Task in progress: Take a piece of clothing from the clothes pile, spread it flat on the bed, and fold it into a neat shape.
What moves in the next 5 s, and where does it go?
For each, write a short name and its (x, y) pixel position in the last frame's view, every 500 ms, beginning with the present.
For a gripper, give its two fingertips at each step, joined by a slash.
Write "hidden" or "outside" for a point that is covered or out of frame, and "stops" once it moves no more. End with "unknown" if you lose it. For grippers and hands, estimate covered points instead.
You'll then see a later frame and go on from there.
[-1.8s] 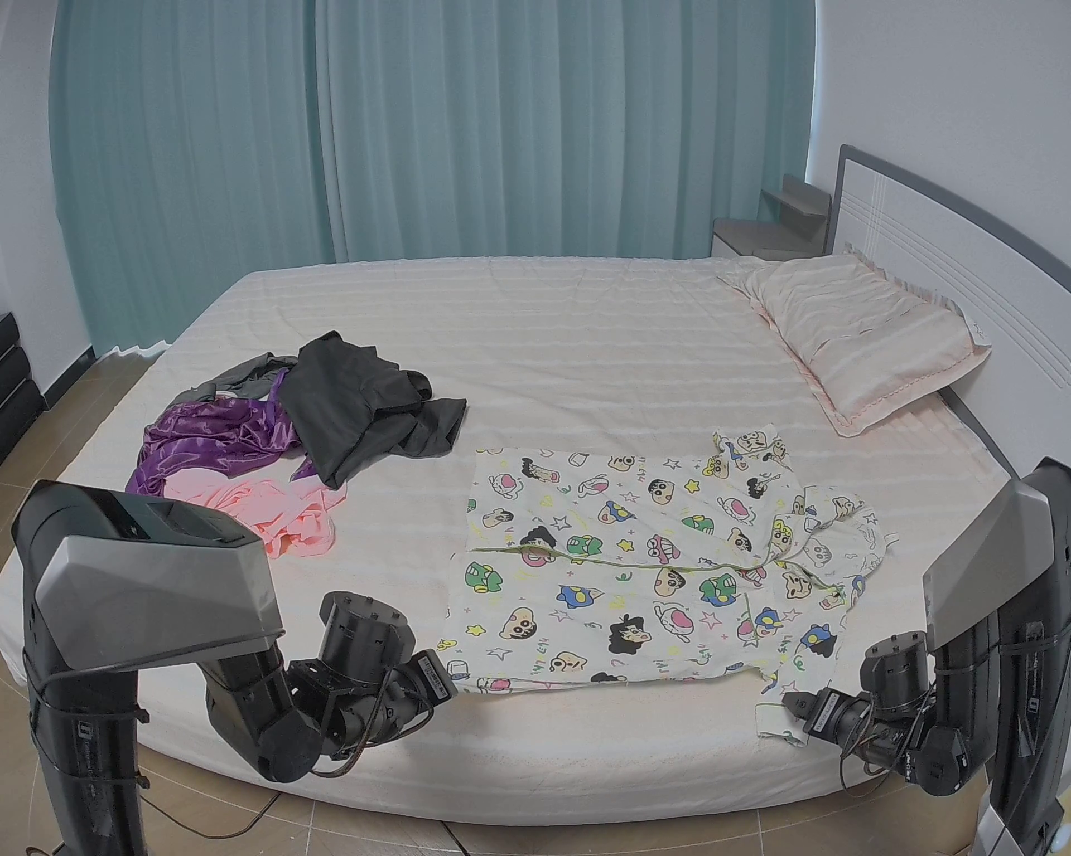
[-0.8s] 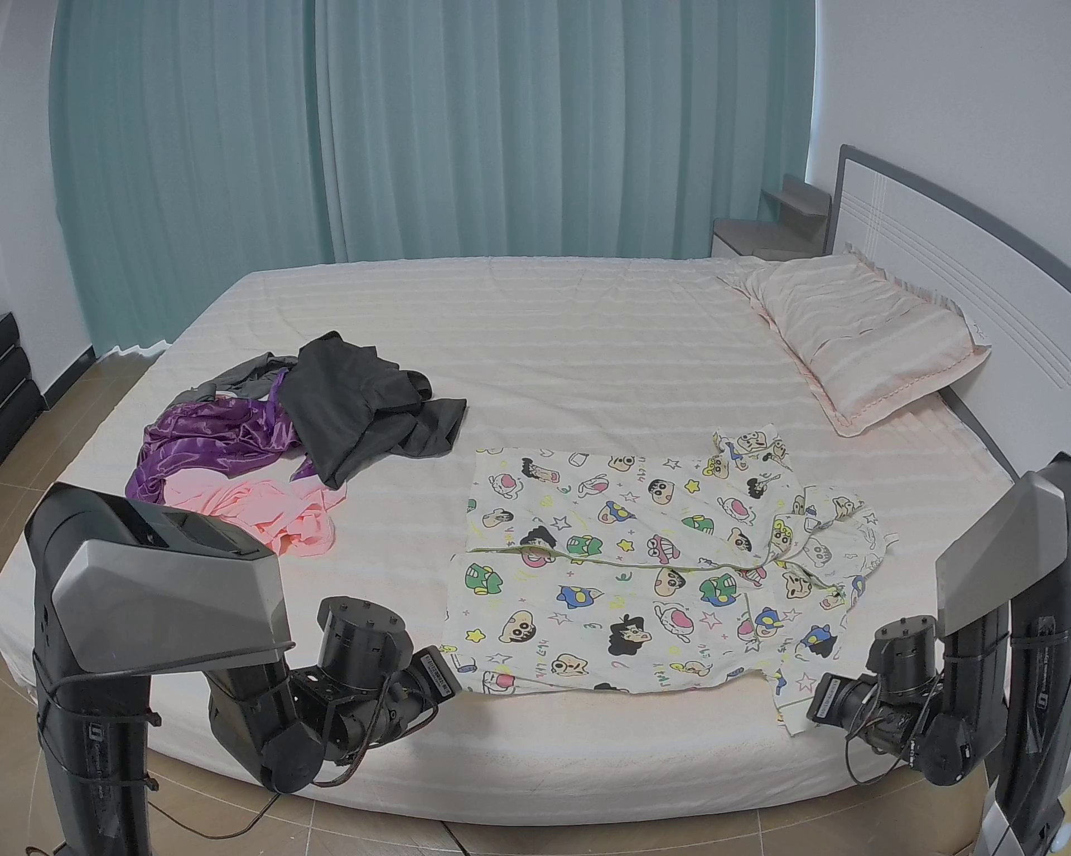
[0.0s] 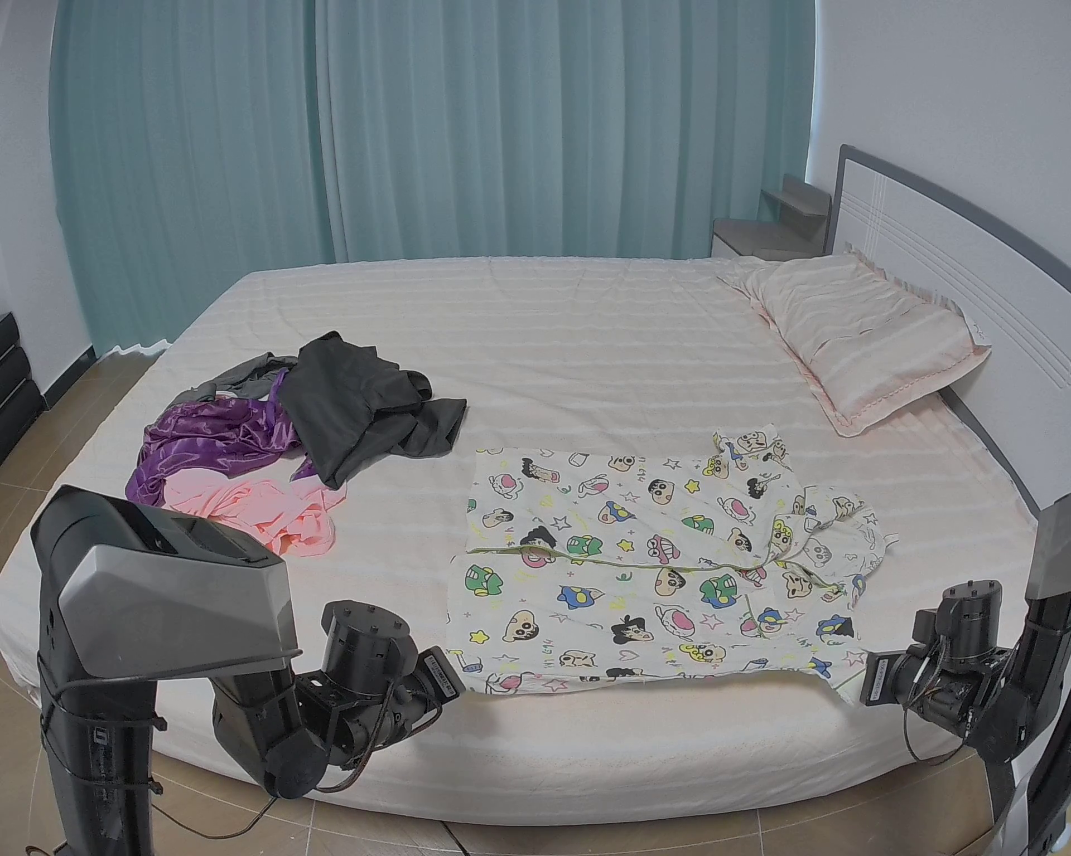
robot's left gripper: (444, 669)/(447, 667) (443, 672)/(447, 670) (438, 657)/(441, 656) (436, 661)/(439, 659) (436, 662)/(439, 660) (436, 664)/(439, 662) (436, 664)/(439, 662) (436, 668)/(440, 666) (438, 691)/(441, 689) (436, 693)/(440, 692) (432, 667)/(435, 665)
robot's right gripper: (872, 657)/(876, 656) (825, 680)/(890, 677) (843, 680)/(890, 713) (838, 659)/(873, 707) (822, 671)/(857, 720) (829, 665)/(855, 716) (862, 678)/(864, 681) (890, 675)/(892, 677) (885, 713)/(888, 714) (873, 731)/(894, 739) (864, 684)/(918, 714)

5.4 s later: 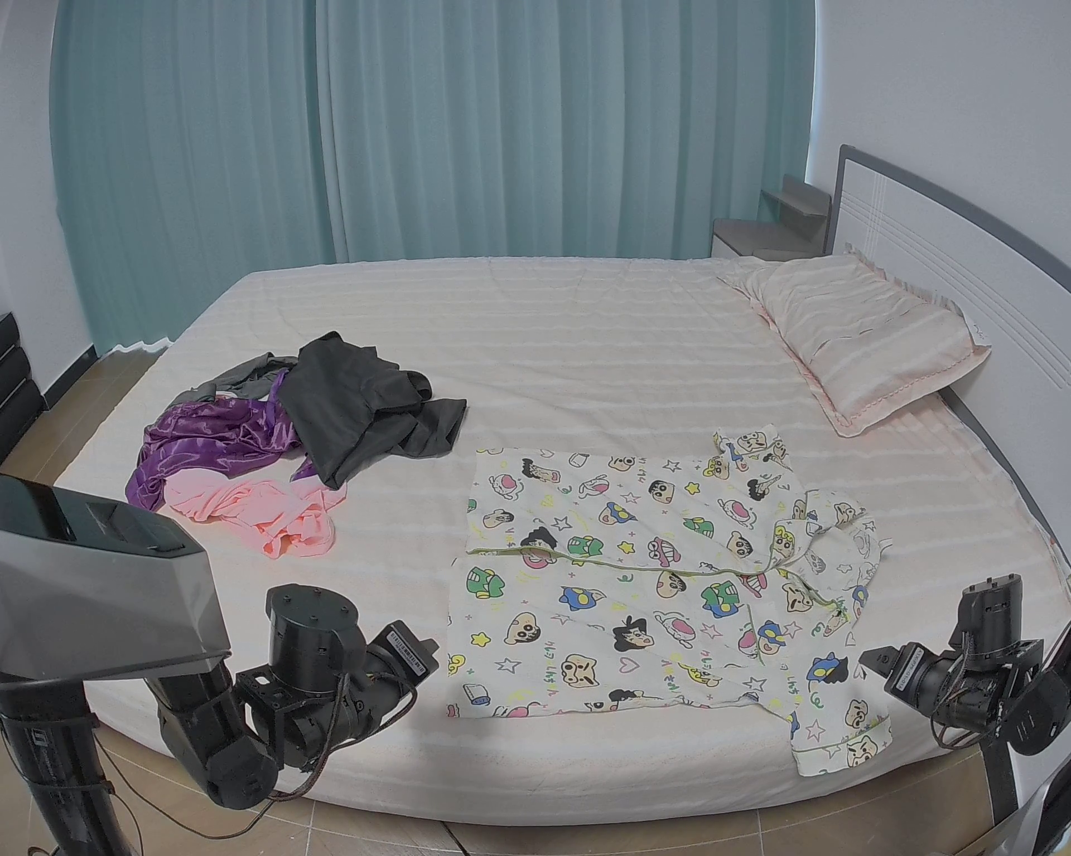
white cartoon-print pajama shirt: (666, 588) (666, 604) (668, 632) (621, 637) (594, 649) (598, 676) (598, 694) stops
robot's left gripper: (430, 646)/(432, 643) (426, 635)/(428, 632) (430, 633)/(432, 630) (434, 637)/(437, 634) (428, 636)/(431, 633) (400, 633)/(402, 630) (390, 632)/(392, 629) (390, 635)/(392, 632) stops
robot's right gripper: (865, 658)/(917, 692) (862, 641)/(914, 677) (855, 625)/(907, 662) (842, 583)/(892, 623) (807, 549)/(859, 590) (765, 493)/(817, 536) (739, 486)/(788, 526) (741, 491)/(787, 527) (728, 505)/(767, 533) (764, 500)/(767, 502) (784, 473)/(786, 475)

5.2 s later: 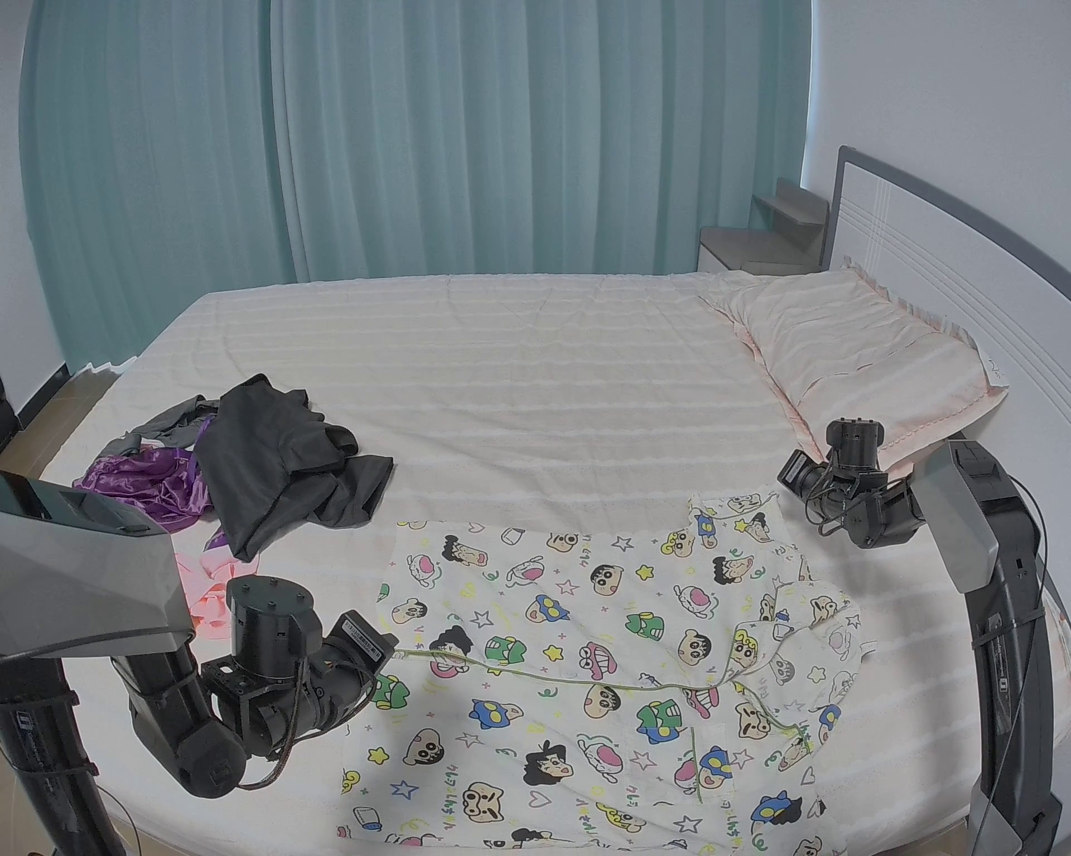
white cartoon-print pajama shirt: (599, 694) (599, 694) (602, 659) (605, 624) (605, 610) (604, 609) (606, 609) (609, 607) (608, 598) (607, 589) (606, 582)
robot's left gripper: (391, 641)/(393, 638) (391, 642)/(394, 639) (394, 649)/(397, 646) (399, 678)/(402, 675) (413, 689)/(416, 686) (412, 691)/(415, 688) (411, 693)/(414, 691) (410, 695)/(412, 693) (407, 701)/(410, 699) (402, 702)/(405, 699) (393, 708)/(415, 687)
robot's right gripper: (785, 473)/(790, 478) (783, 484)/(823, 520) (815, 525)/(857, 564) (843, 551)/(885, 592) (808, 553)/(852, 590) (793, 583)/(820, 602) (832, 596)/(834, 598) (846, 595)/(853, 600) (846, 587)/(890, 618) (830, 615)/(874, 640) (820, 636)/(864, 657)

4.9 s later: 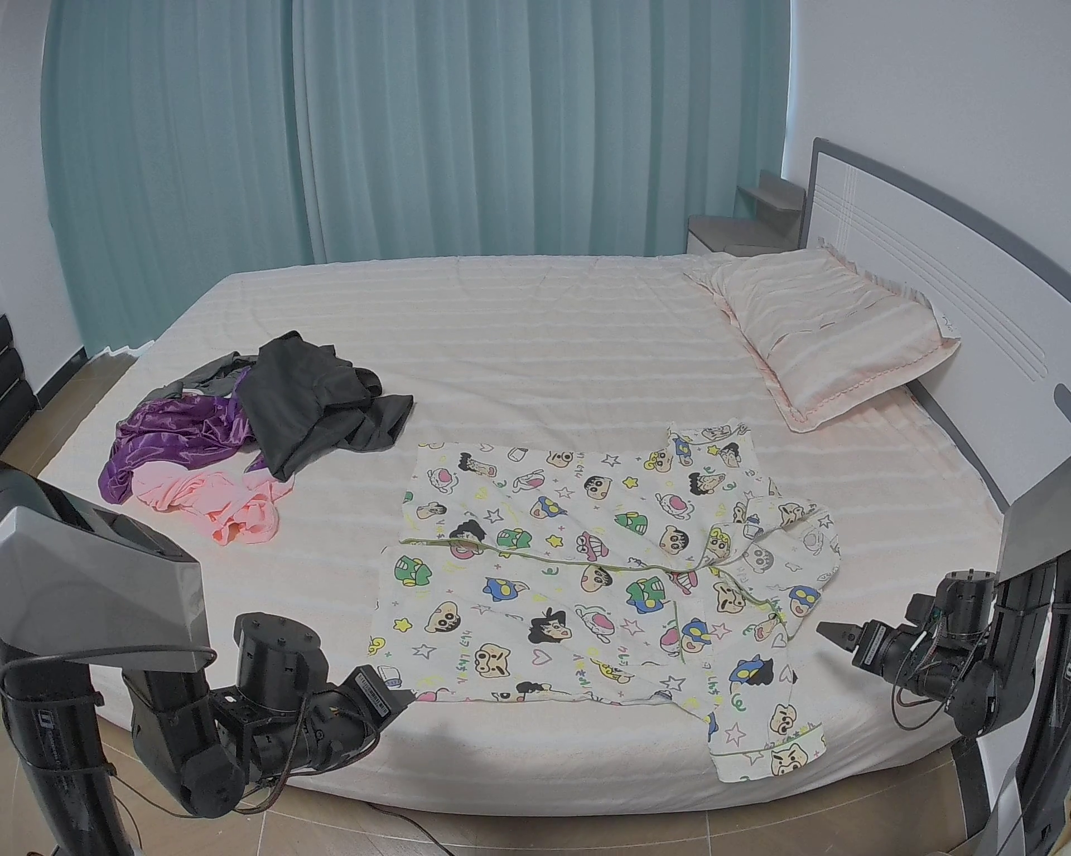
robot's left gripper: (404, 702)/(410, 696) (357, 707)/(421, 677) (385, 674)/(446, 643) (390, 679)/(430, 662) (394, 648)/(396, 646) (386, 617)/(389, 615) (360, 610)/(362, 608) (340, 623)/(342, 620) (340, 634)/(342, 632) (342, 635)/(344, 633) (351, 641)/(353, 638)
robot's right gripper: (822, 626)/(866, 647) (817, 646)/(861, 666) (816, 644)/(861, 665) (816, 644)/(861, 665) (812, 642)/(856, 661) (765, 657)/(814, 662) (761, 660)/(810, 666) (751, 677)/(799, 679) (744, 686)/(774, 684) (786, 655)/(788, 655) (811, 648)/(813, 648)

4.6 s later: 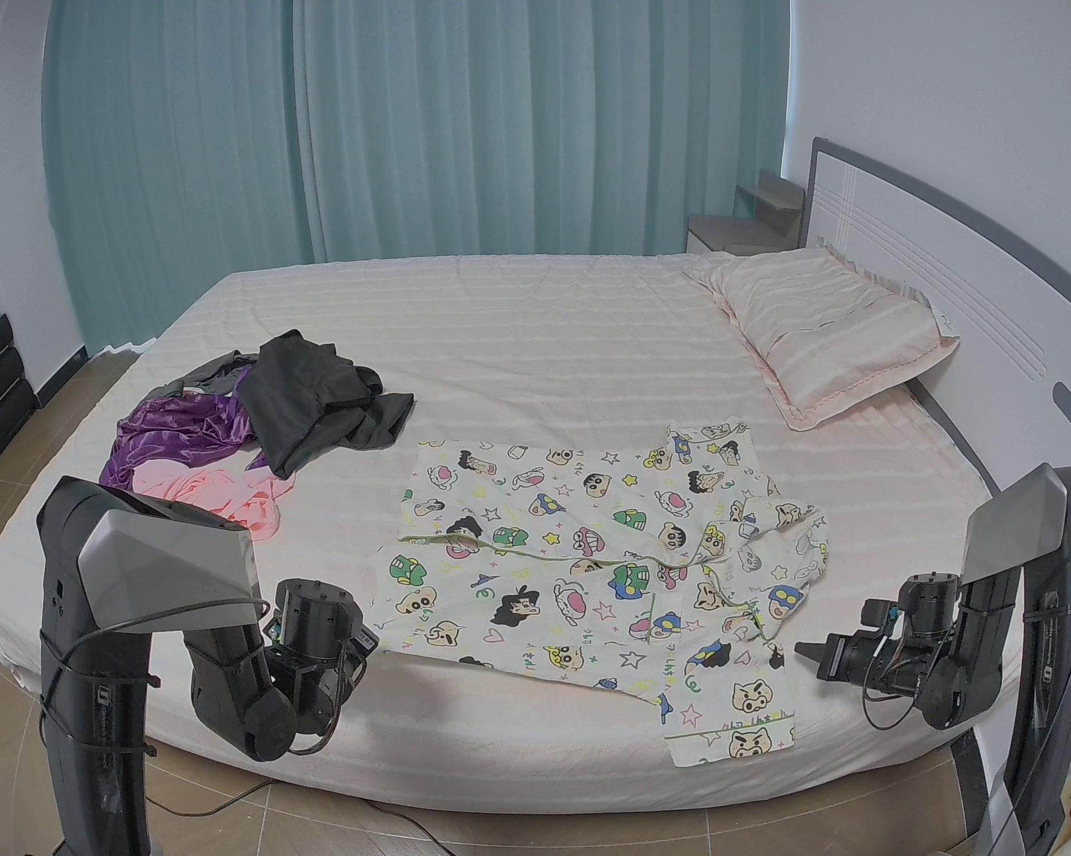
robot's left gripper: (342, 636)/(344, 634) (351, 641)/(354, 638) (351, 641)/(353, 639) (352, 634)/(354, 631) (350, 633)/(352, 631) (351, 633)/(353, 631) (351, 634)/(353, 631) (351, 632)/(353, 630) (355, 628)/(357, 626) (352, 662)/(355, 660) (352, 693)/(355, 691)
robot's right gripper: (797, 646)/(799, 646) (806, 651)/(811, 651) (743, 688)/(787, 681) (756, 667)/(759, 667) (776, 636)/(780, 635) (774, 635)/(817, 633) (758, 682)/(801, 666) (782, 678)/(785, 677) (813, 672)/(815, 671) (836, 700)/(838, 699) (846, 731)/(848, 730)

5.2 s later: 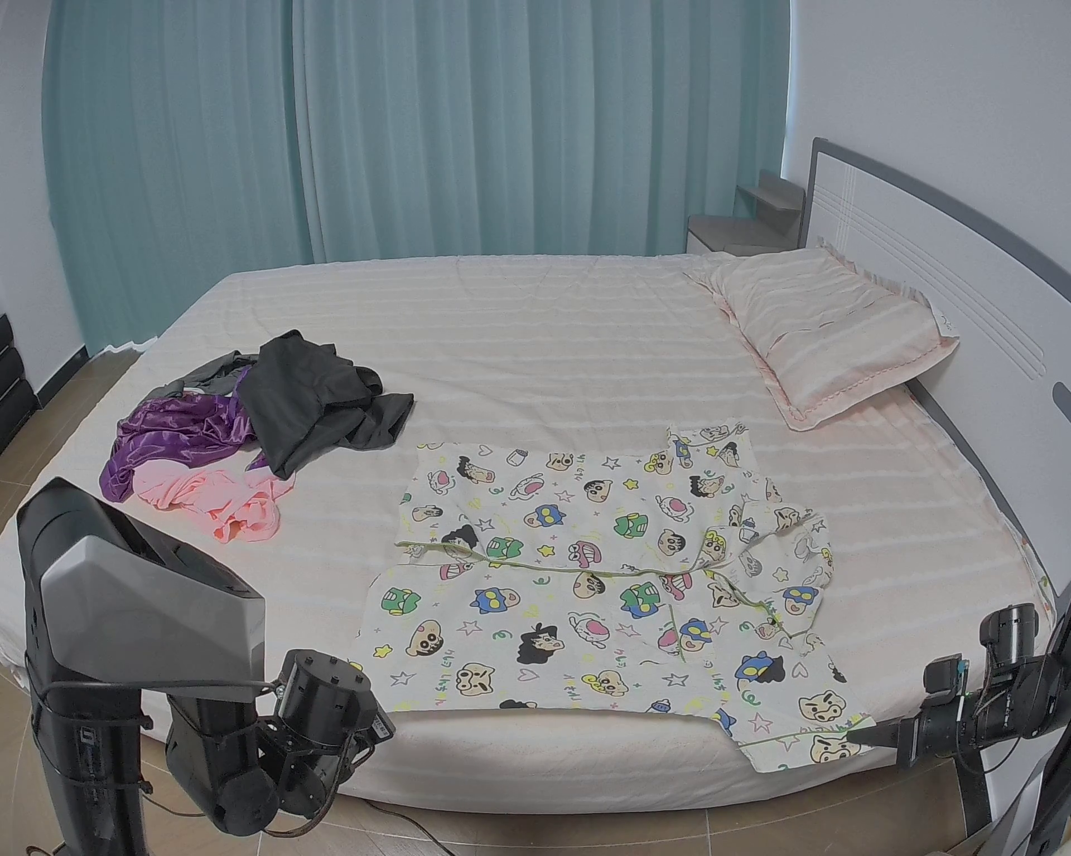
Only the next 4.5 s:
white cartoon-print pajama shirt: (609, 592) (608, 597) (608, 602) (607, 594) (607, 582) (607, 568) (607, 561) stops
robot's left gripper: (353, 704)/(356, 702) (346, 722)/(349, 721) (345, 698)/(348, 696) (353, 660)/(356, 658) (371, 652)/(374, 650) (365, 600)/(367, 597) (366, 574)/(368, 571) (375, 551)/(377, 549) (385, 554)/(388, 549) (364, 587)/(402, 528)
robot's right gripper: (850, 736)/(851, 734) (853, 760)/(855, 758) (859, 737)/(861, 736) (858, 649)/(860, 649) (852, 621)/(854, 622) (846, 593)/(847, 594) (835, 561)/(836, 562) (818, 548)/(820, 549) (809, 541)/(811, 542) (805, 516)/(841, 549)

